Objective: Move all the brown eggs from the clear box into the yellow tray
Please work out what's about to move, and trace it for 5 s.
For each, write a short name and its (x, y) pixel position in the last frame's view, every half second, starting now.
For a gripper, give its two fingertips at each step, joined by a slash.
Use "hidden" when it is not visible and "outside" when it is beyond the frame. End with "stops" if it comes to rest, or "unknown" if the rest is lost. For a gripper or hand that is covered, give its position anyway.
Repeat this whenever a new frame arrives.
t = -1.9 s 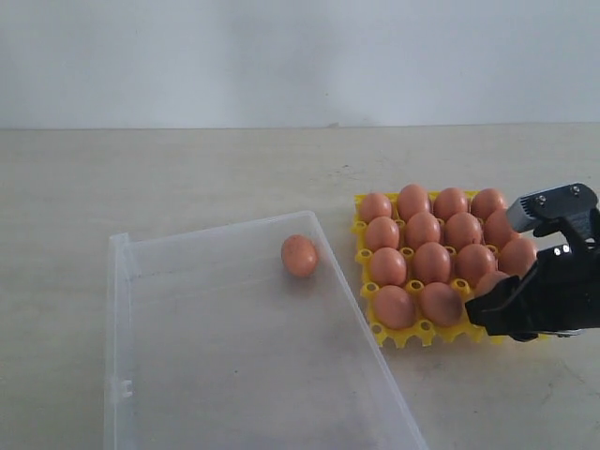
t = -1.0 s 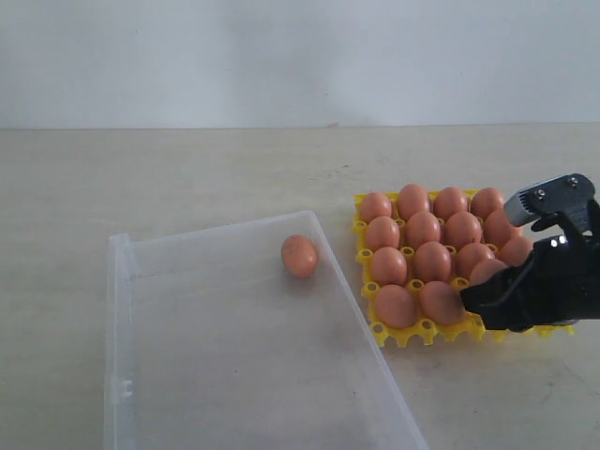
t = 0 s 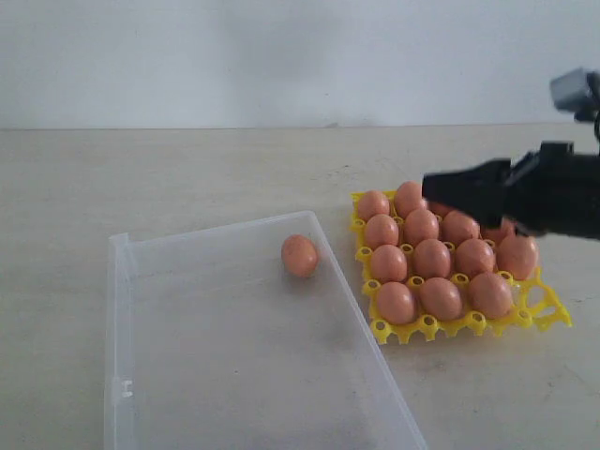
clear plastic box: (249, 347) (249, 347) (249, 347) (257, 345) stops
robot's right gripper: (422, 180)/(446, 178) (251, 260)/(280, 220) (256, 242)/(291, 213) (274, 274)/(306, 245) (284, 275)/(310, 253) (244, 234)/(277, 215) (268, 222)/(303, 197) outside outside outside outside

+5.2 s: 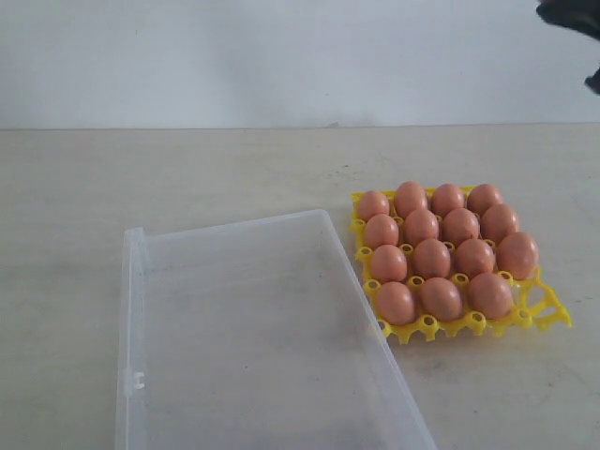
brown egg: (490, 294) (490, 294) (490, 294) (490, 294) (490, 294) (487, 295) (472, 295) (467, 293) (463, 291) stops
brown egg: hidden hidden (576, 223) (520, 232) (531, 252) (526, 260) (509, 276) (506, 266) (504, 256) (503, 257) (507, 294)
yellow egg tray: (450, 266) (450, 266) (450, 266) (450, 266) (450, 266) (448, 266) (438, 263) (435, 262) (432, 260) stops
clear plastic box: (262, 344) (262, 344) (262, 344) (262, 344) (262, 344) (259, 344) (246, 345) (242, 346) (238, 346) stops
robot's right gripper: (542, 12)/outside outside (557, 228)/(589, 219) (491, 231)/(514, 223) (513, 258)/(537, 244) (517, 266)/(542, 255) (489, 296)/(510, 282) (481, 270)/(503, 255) (488, 269)/(509, 252) (485, 260)/(512, 243) (489, 200)/(493, 199)

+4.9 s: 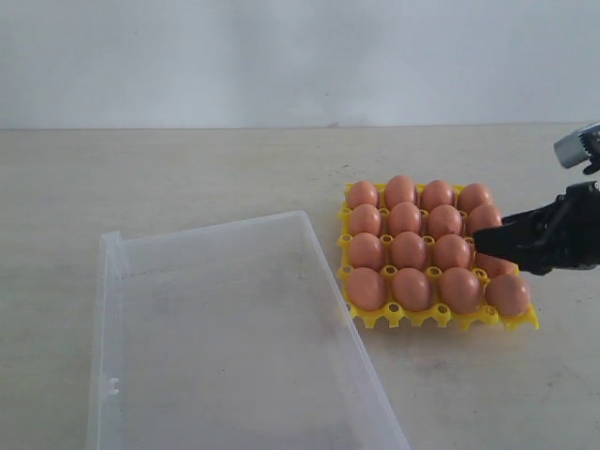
robot's right gripper: (474, 237)/(500, 225) outside outside outside outside outside outside outside outside outside outside

